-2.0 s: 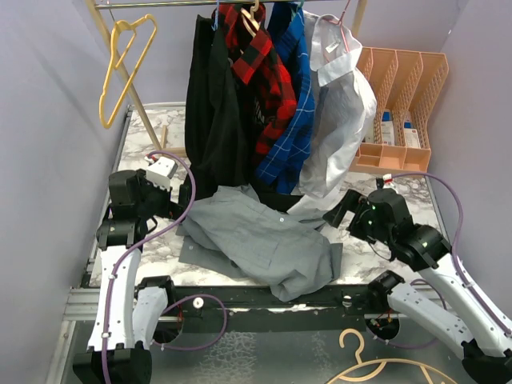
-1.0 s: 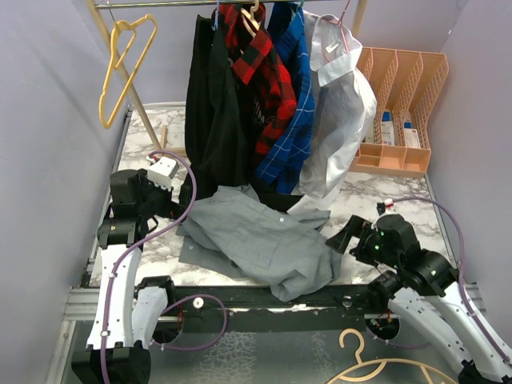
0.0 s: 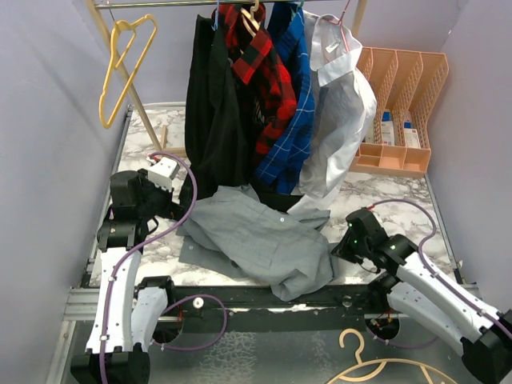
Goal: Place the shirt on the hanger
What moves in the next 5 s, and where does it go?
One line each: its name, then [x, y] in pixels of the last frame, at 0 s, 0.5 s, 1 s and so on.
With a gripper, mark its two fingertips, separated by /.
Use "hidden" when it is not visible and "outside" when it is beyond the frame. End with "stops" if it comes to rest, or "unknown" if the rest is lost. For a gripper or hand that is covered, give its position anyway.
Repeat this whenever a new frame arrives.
grey button-up shirt: [260, 240] [256, 236] [257, 236] [262, 242] [262, 243] [262, 243] [262, 243] [262, 243] [266, 220] [272, 173] [244, 142]
robot's left gripper: [164, 190]/[192, 202] [185, 160]/[202, 184] [264, 194]/[265, 220] [295, 205]/[296, 224] [311, 229]/[309, 247] [316, 224]/[316, 244] [319, 220]/[320, 238] [313, 235]/[313, 235] [308, 159]/[308, 160] [256, 68]/[257, 69] [193, 38]/[194, 39]
robot's right gripper: [334, 252]/[335, 252] [320, 214]/[320, 214] [326, 224]/[326, 224] [332, 249]/[333, 249] [334, 251]/[334, 251] [335, 254]/[336, 254] [336, 255]/[337, 256] [336, 255]/[337, 255] [335, 218]/[335, 218] [345, 108]/[346, 108] [311, 72]/[312, 72]

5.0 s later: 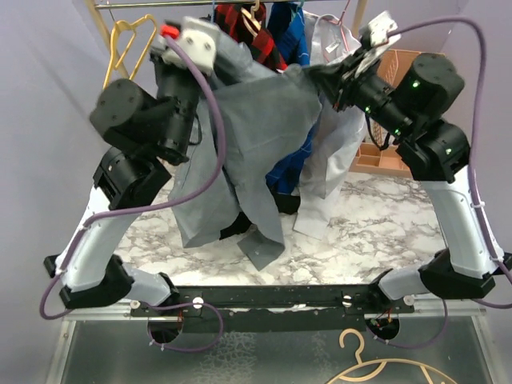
grey button-up shirt: [244, 142] [236, 221] [235, 230] [236, 238] [236, 238] [236, 238] [236, 238] [236, 238] [236, 238] [236, 238] [234, 234]
robot's left gripper: [193, 36]/[193, 36] [191, 176]/[191, 176] [196, 204]/[196, 204] [193, 204]/[193, 204] [193, 199]/[194, 199] [192, 201]/[192, 201] [191, 202]/[191, 203] [191, 203]/[191, 203] [191, 203]/[191, 203] [191, 205]/[191, 205] [198, 218]/[198, 218]
robot's right gripper: [312, 71]/[313, 70] [295, 195]/[296, 194] [274, 272]/[276, 269] [251, 292]/[270, 264] [249, 272]/[265, 258] [248, 263]/[268, 249] [232, 255]/[250, 243] [229, 263]/[238, 255] [236, 264]/[245, 257] [240, 262]/[240, 262] [244, 223]/[244, 223]

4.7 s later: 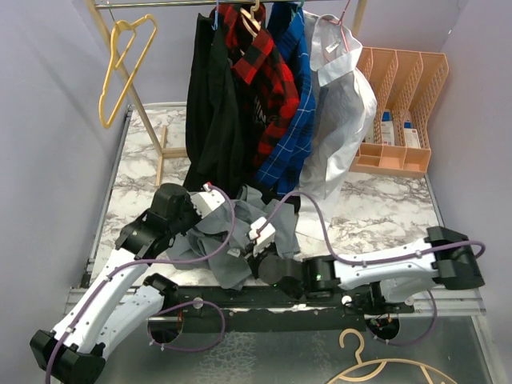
yellow hanger: [125, 64] [125, 64] [125, 64] [125, 64] [125, 64] [125, 64] [126, 62] [129, 48] [131, 40] [145, 81] [158, 104]
robot's left gripper: [192, 211]/[192, 211] [197, 216]/[200, 221] [189, 149]/[212, 179] [104, 68]/[152, 84] [76, 75]/[119, 84] [104, 109]/[138, 117] [102, 113]/[117, 117] [104, 99]/[105, 99] [105, 90]/[106, 90] [120, 117]/[121, 117] [121, 141]/[121, 141]
robot's right gripper: [242, 249]/[243, 249] [253, 208]/[254, 207] [252, 203]/[253, 202] [252, 208]/[253, 207] [264, 213]/[265, 213] [267, 213]/[267, 212] [266, 214]/[266, 213] [266, 214]/[266, 214] [265, 216]/[266, 215] [265, 216]/[266, 216] [272, 220]/[273, 220]

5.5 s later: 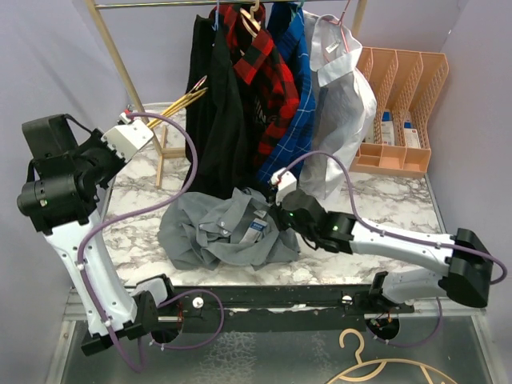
yellow hanger: [170, 114] [194, 138] [225, 153] [217, 171] [203, 171] [199, 175] [211, 172] [225, 179] [239, 198] [249, 199] [252, 192]
robot's left gripper: [113, 156]/[113, 157] [128, 172]/[128, 173] [164, 184]/[164, 185] [156, 198]/[156, 199] [141, 201]/[142, 201] [134, 209]/[134, 209] [147, 217]/[148, 217] [159, 218]/[160, 218] [172, 227]/[173, 227] [183, 226]/[183, 227] [180, 208]/[180, 208]
robot's right gripper: [270, 209]/[271, 208] [281, 186]/[282, 186] [302, 185]/[303, 185] [286, 198]/[311, 187] [249, 151]/[274, 140] [250, 143]/[279, 133] [263, 130]/[294, 124] [274, 112]/[305, 107] [271, 107]/[303, 96] [307, 187]/[332, 169] [303, 225]/[323, 225]

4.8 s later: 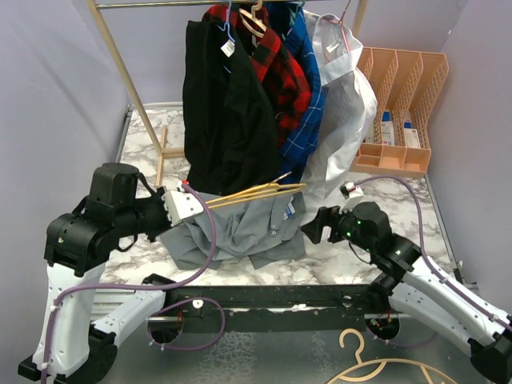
grey button-up shirt: [235, 227] [235, 227] [235, 227] [235, 227] [236, 227] [241, 226] [242, 225] [245, 222] [250, 218] [256, 214] [268, 216]
yellow hanger: [252, 195] [252, 187] [257, 194] [255, 198] [253, 200] [254, 205] [257, 200] [259, 194] [259, 187] [256, 186] [269, 185]
robot's left gripper: [182, 215]/[183, 216] [182, 210]/[182, 211] [186, 216]/[187, 217] [187, 221]/[188, 222] [189, 220]/[189, 221] [194, 223]/[195, 223] [188, 215]/[189, 216] [193, 214]/[193, 215] [191, 219]/[191, 220] [198, 220]/[198, 221] [208, 216]/[209, 216]
robot's right gripper: [303, 226]/[325, 221] [298, 223]/[317, 226] [296, 215]/[311, 219] [299, 208]/[307, 210] [305, 207]/[306, 207] [310, 191]/[311, 191] [315, 193]/[315, 193] [306, 178]/[307, 178] [313, 166]/[314, 166] [302, 144]/[303, 143] [316, 152]/[317, 152]

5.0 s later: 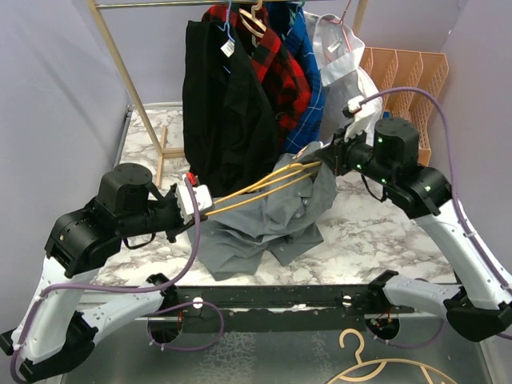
grey button-up shirt: [268, 216] [288, 214] [306, 214] [303, 229] [306, 235] [308, 234] [308, 231] [307, 233] [304, 234] stops
yellow hanger: [269, 185] [277, 179] [280, 176] [287, 200] [293, 207] [295, 203] [290, 196] [291, 202] [291, 206] [291, 208] [293, 211]
robot's left gripper: [209, 215]/[209, 216] [199, 208]/[199, 209] [210, 216]/[211, 217] [226, 226]/[227, 226] [247, 242]/[248, 243] [249, 238]/[249, 238] [241, 235]/[242, 235] [240, 234]/[241, 235] [237, 233]/[237, 234] stops
robot's right gripper: [317, 152]/[318, 152] [358, 138]/[358, 138] [319, 150]/[320, 150] [340, 182]/[340, 182] [346, 194]/[347, 194] [341, 180]/[364, 185] [355, 177]/[388, 161] [358, 179]/[379, 154] [354, 211]/[369, 188] [351, 227]/[360, 213] [372, 201]/[372, 200]

